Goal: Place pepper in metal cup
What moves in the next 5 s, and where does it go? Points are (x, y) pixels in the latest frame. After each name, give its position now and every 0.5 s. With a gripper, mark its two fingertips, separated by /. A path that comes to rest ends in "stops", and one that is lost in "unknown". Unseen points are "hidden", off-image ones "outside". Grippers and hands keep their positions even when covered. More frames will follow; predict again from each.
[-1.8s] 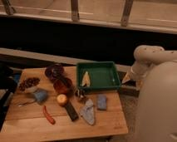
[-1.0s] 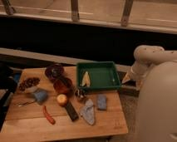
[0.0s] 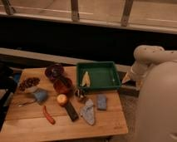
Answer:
robot's right gripper: (125, 81)/(141, 88) (124, 81)/(140, 87) (107, 80)/(124, 83) (83, 86)/(100, 84) (74, 90)/(91, 86) (69, 90)/(86, 86) (55, 87)/(72, 82) (39, 91)/(56, 83) (39, 91)/(56, 83) (28, 95)/(45, 86) (24, 102)/(40, 91)

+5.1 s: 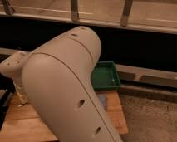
robot's right gripper: (25, 101)/(41, 90) (25, 103)/(41, 92) (31, 113)/(46, 103) (32, 114)/(48, 105) (32, 115)/(48, 105) (32, 113)/(47, 104) (31, 115)/(46, 105) (34, 117)/(49, 107) (39, 117)/(53, 108) (39, 116)/(53, 108) (41, 114)/(48, 110)

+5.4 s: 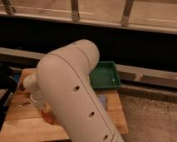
red chili pepper: (46, 116) (43, 111) (43, 106) (53, 97) (61, 94) (60, 92) (59, 91) (67, 87) (75, 84) (80, 89) (80, 90)
robot's right gripper: (42, 111)/(44, 110) (40, 106)/(41, 106) (40, 101)/(41, 101) (50, 90)/(51, 90) (60, 86)/(61, 86) (58, 83)/(59, 83) (58, 83)/(59, 83) (65, 77)/(66, 77) (76, 75)/(77, 75) (82, 79)/(83, 79) (82, 81)/(83, 81)

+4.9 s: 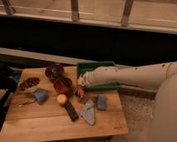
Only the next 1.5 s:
red chili pepper: (80, 90) (79, 91) (78, 92) (78, 93)
robot's right gripper: (82, 81)/(83, 81) (78, 82)/(83, 81) (74, 83)/(86, 82) (74, 84)/(86, 83)

